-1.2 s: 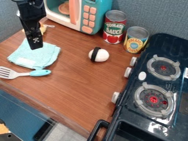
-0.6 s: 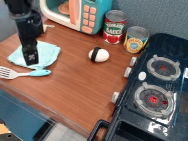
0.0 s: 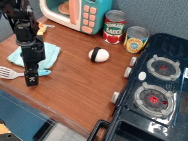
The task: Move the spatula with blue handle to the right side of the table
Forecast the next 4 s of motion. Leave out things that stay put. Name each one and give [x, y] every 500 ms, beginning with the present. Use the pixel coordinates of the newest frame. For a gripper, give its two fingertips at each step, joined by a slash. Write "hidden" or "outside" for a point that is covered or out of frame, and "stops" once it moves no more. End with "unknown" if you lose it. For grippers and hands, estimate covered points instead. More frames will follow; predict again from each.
spatula with blue handle: [23, 73] [23, 73] [24, 74] [30, 72] [42, 69] [67, 77] [98, 92] [103, 95] [104, 95]
light blue folded cloth: [35, 55] [34, 54] [35, 54] [36, 58] [38, 61] stops
black robot gripper: [33, 85]/[33, 70] [33, 81]/[33, 70] [34, 78]/[34, 72] [41, 75]/[40, 69] [54, 71]/[52, 66] [79, 76]/[74, 72] [108, 88]/[101, 84] [114, 92]/[102, 86] [117, 90]/[99, 81]

